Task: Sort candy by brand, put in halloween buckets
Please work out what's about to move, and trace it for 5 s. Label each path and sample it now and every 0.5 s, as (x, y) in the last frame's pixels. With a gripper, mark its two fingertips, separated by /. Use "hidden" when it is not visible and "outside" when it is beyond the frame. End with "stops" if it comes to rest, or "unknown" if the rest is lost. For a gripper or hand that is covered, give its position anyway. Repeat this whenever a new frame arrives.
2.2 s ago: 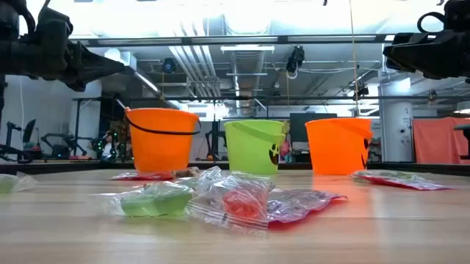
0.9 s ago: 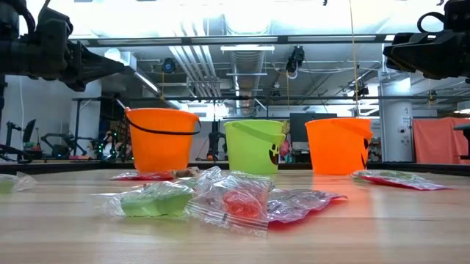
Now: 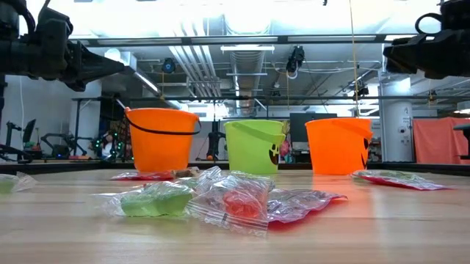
red candy packet: (402, 182) (402, 182) (402, 182) (402, 182) (402, 182) (400, 180) (376, 147) (331, 80) (336, 100) hidden hidden
robot's left gripper: (123, 66)/(123, 66) (123, 66)/(123, 66) (122, 57)/(122, 57) (122, 52)/(122, 52) (137, 23)/(137, 23) (148, 53)/(148, 53) (147, 55)/(147, 55) (156, 60)/(156, 60) (152, 53)/(152, 52) (114, 98)/(130, 89) (116, 155)/(133, 155)
robot's right gripper: (393, 63)/(386, 63) (374, 69)/(373, 76) (365, 58)/(367, 64) (372, 70)/(375, 74) (414, 98)/(423, 104) (397, 173)/(409, 173) (393, 168)/(394, 168) (311, 72)/(311, 72) (335, 106)/(339, 107) (330, 102)/(340, 105) (327, 100)/(337, 104)

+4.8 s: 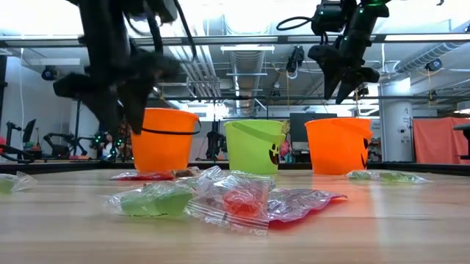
red candy packet: (141, 177) (141, 177) (142, 173) (145, 139) (189, 48) (204, 47) (227, 35) (306, 81) hidden hidden hidden
robot's left gripper: (117, 139)/(135, 136) (120, 170)/(135, 172) (129, 185)/(131, 186) (131, 131)/(131, 131) (167, 15)/(167, 15) (191, 13)/(191, 13) (187, 3)/(187, 0) (97, 74)/(103, 56) (36, 121)/(31, 112) (2, 170)/outside outside
robot's right gripper: (328, 100)/(337, 104) (326, 99)/(335, 103) (325, 99)/(335, 103) (325, 98)/(333, 102) (266, 11)/(262, 25) (225, 20)/(222, 34) (226, 32)/(225, 33) (314, 88)/(314, 88) (326, 108)/(330, 109) (322, 105)/(329, 107) (320, 104)/(327, 107)

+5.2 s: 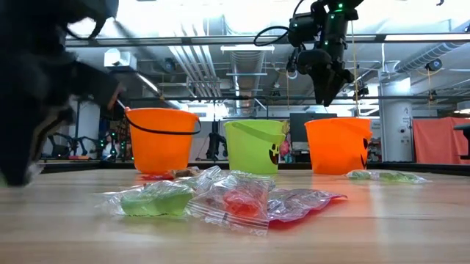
green candy in clear wrapper: (14, 176) (101, 116) (153, 88) hidden hidden hidden hidden hidden hidden hidden hidden
green candy in clear wrapper: (401, 177) (401, 177) (401, 177) (401, 177) (401, 177) (399, 177) (353, 111) (278, 1) (261, 0) (260, 1) (220, 38)
robot's left gripper: (15, 185)/(13, 185) (144, 54)/(144, 54) (165, 89)/(165, 89) (159, 107)/(167, 104) (174, 67)/(183, 59) (182, 43)/(190, 33) (194, 34)/(200, 22) outside outside outside (231, 22)/(231, 22)
robot's right gripper: (320, 104)/(327, 107) (318, 102)/(324, 105) (315, 88)/(322, 94) (318, 78)/(325, 84) (379, 86)/(388, 93) (400, 169)/(409, 170) (396, 157)/(397, 157) outside outside outside (260, 9)/(264, 20)

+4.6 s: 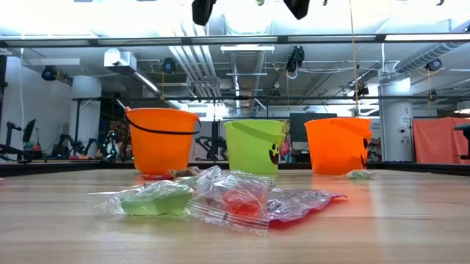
green candy in clear wrapper: (260, 1) (210, 47) (160, 93) hidden hidden hidden hidden hidden hidden hidden hidden
brown candy in clear wrapper: (183, 173) (183, 173) (183, 173) (183, 173) (183, 173) (183, 173) (181, 172) (222, 84) hidden hidden hidden
robot's left gripper: outside (205, 45)/(205, 44) (160, 98)/(160, 98) (159, 94)/(164, 94) (147, 19)/(150, 9) outside outside (100, 26)/(104, 14) (124, 72)/(134, 63) (142, 124)/(163, 118) (150, 167)/(171, 169)
robot's right gripper: outside (266, 18)/(271, 31) (268, 31)/(275, 44) (265, 34)/(272, 50) (205, 100)/(210, 107) (181, 163)/(190, 164) (188, 177)/(191, 177) (232, 87)/(232, 87) (260, 97)/(260, 98) (259, 101)/(266, 107) (258, 95)/(265, 103)

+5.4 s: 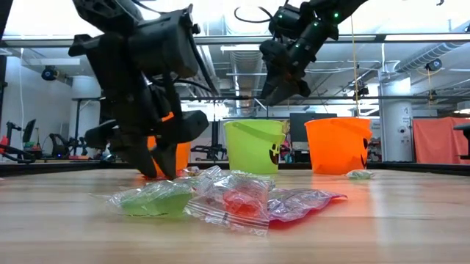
red candy packet: (160, 176) (173, 123) (188, 61) (206, 20) (223, 14) (257, 48) (308, 103) (318, 114) hidden hidden hidden
green candy in clear wrapper: (360, 175) (360, 175) (360, 175) (360, 175) (360, 175) (360, 175) (360, 175) (360, 175) (360, 175) (358, 173) (322, 130)
robot's left gripper: (155, 183)/(170, 184) (152, 161)/(152, 161) (176, 17)/(176, 17) outside outside (209, 7)/outside (190, 51)/(200, 26) (187, 55)/(198, 32) (182, 38)/(189, 14) (173, 29)/(178, 6) (179, 20)/outside
robot's right gripper: (263, 99)/(270, 106) (272, 95)/(278, 102) (260, 36)/(255, 50) (240, 13)/(236, 20) (234, 19)/(232, 22) (253, 40)/(253, 40) (326, 100)/(327, 100) (334, 99)/(339, 99) (373, 98)/(361, 105) (370, 172)/(359, 170) (342, 166)/(342, 166)

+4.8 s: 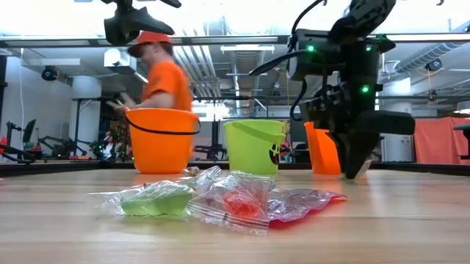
green candy in clear wrapper: (356, 171) (270, 67) hidden hidden (198, 39) (165, 84) hidden hidden hidden hidden hidden
robot's left gripper: (173, 30)/(178, 7) (198, 4)/outside outside outside (186, 74)/(186, 74) (159, 99)/(159, 99) (166, 115)/(166, 115) (163, 122)/(165, 119) (167, 89)/(174, 80) (5, 85)/(26, 73) outside
robot's right gripper: (356, 182)/(352, 181) (263, 47)/(263, 47) outside outside (253, 43)/(254, 54) (272, 78)/(275, 82) (278, 90)/(282, 94) (278, 92)/(282, 97) (289, 96)/(292, 102) (288, 82)/(290, 88) (281, 76)/(282, 83)

